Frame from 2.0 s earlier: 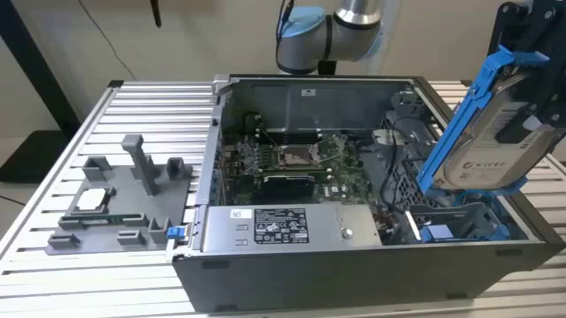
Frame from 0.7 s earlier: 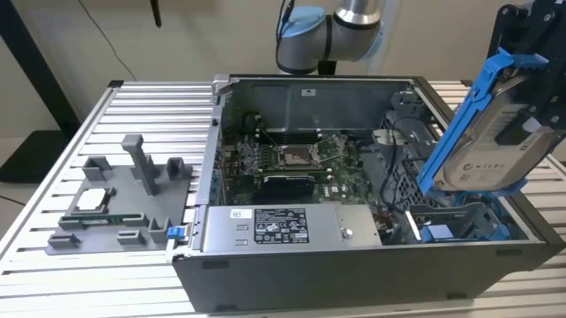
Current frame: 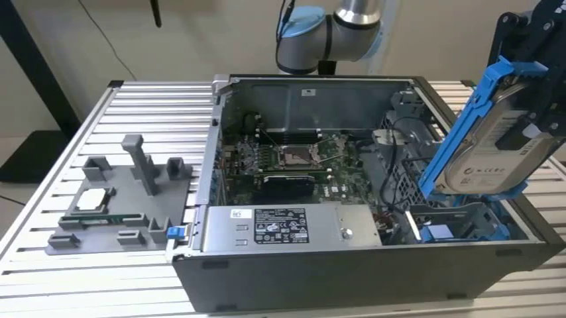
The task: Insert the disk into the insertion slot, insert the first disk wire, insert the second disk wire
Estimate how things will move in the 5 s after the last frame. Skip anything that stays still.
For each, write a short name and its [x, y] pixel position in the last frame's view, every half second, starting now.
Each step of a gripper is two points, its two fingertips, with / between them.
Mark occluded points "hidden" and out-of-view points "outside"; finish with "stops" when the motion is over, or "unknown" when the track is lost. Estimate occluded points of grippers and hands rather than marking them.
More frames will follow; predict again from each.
hard disk in blue caddy: [501, 136] [500, 140] [499, 145] [496, 150] [494, 153] [493, 155] [492, 155] [490, 158] [489, 161] [487, 165] [485, 168]
gripper: [497, 140]/[497, 140] [497, 144]/[497, 144] [494, 149]/[494, 149] [491, 154]/[491, 154] [489, 157]/[489, 157] [489, 157]/[489, 157] [488, 158]/[488, 158] [486, 161]/[486, 161] [486, 164]/[486, 164] [486, 168]/[486, 168] [483, 171]/[483, 171]

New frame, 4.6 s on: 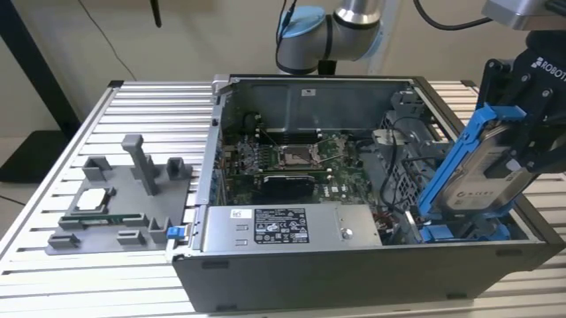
hard disk in blue caddy: [486, 166] [485, 169] [483, 171] [482, 173] [481, 174] [479, 176] [478, 178] [476, 180] [475, 182] [473, 186] [465, 201]
gripper: [485, 168]/[485, 168] [482, 172]/[482, 172] [480, 174]/[480, 174] [478, 175]/[478, 175] [476, 177]/[476, 177] [474, 178]/[474, 178] [472, 180]/[472, 180] [469, 182]/[469, 182] stops

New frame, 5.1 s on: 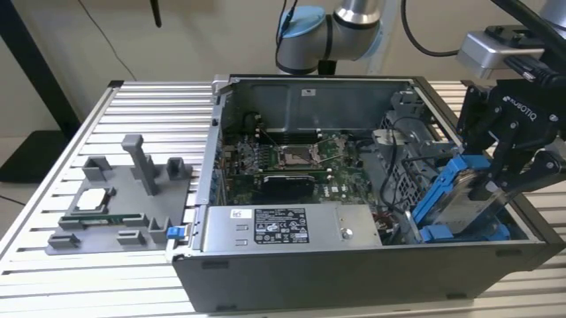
hard disk in blue caddy: [465, 201] [465, 201] [465, 201] [465, 200] [464, 199] [463, 198] [463, 197] [462, 198] [461, 200] [455, 211] [450, 220]
gripper: [467, 185]/[467, 185] [467, 185]/[467, 185] [461, 171]/[478, 194] [453, 153]/[492, 207] [463, 184]/[463, 184] [463, 185]/[463, 185] [462, 184]/[462, 184] [461, 183]/[461, 183] [458, 187]/[458, 187] [457, 189]/[457, 189] [445, 159]/[481, 214]

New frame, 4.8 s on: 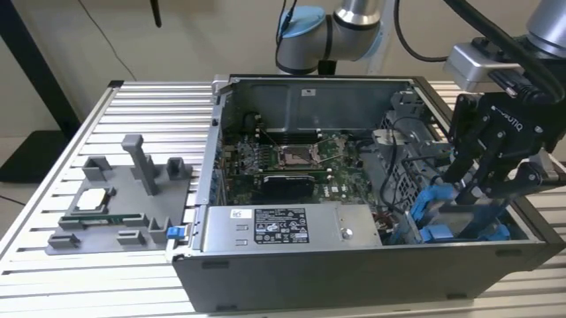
hard disk in blue caddy: [451, 218] [449, 222] [447, 226] [446, 230] stops
gripper: [445, 159]/[481, 214] [446, 156]/[483, 211] [449, 148]/[488, 204] [444, 142]/[481, 195] [440, 136]/[475, 187] [438, 132]/[472, 180] [437, 132]/[471, 180] [435, 133]/[467, 181] [435, 133]/[467, 181] [434, 133]/[466, 180] [443, 162]/[443, 162]

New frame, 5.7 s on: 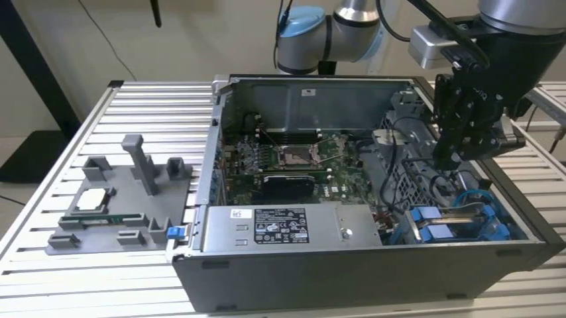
gripper: [443, 162]/[443, 162] [443, 162]/[443, 162] [443, 162]/[443, 162] [443, 163]/[443, 163] [443, 164]/[443, 164] [444, 166]/[444, 166] [444, 168]/[444, 168] [444, 170]/[444, 170] [445, 172]/[445, 172] [450, 176]/[450, 176] [456, 181]/[456, 181]

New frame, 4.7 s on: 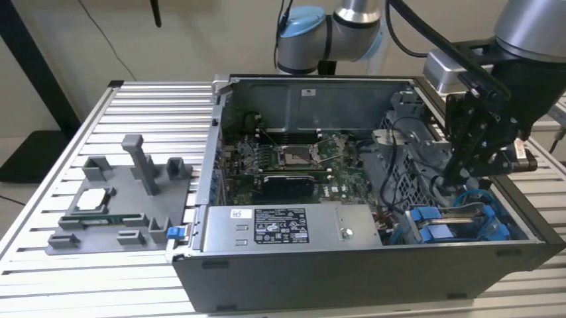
gripper: [452, 178]/[452, 178] [458, 184]/[458, 184] [463, 190]/[463, 190] [468, 195]/[468, 195] [467, 198]/[467, 198] [465, 198]/[465, 198] [465, 199]/[465, 199] [464, 199]/[464, 199] [463, 201]/[463, 201] [465, 201]/[465, 201] [470, 201]/[470, 201]

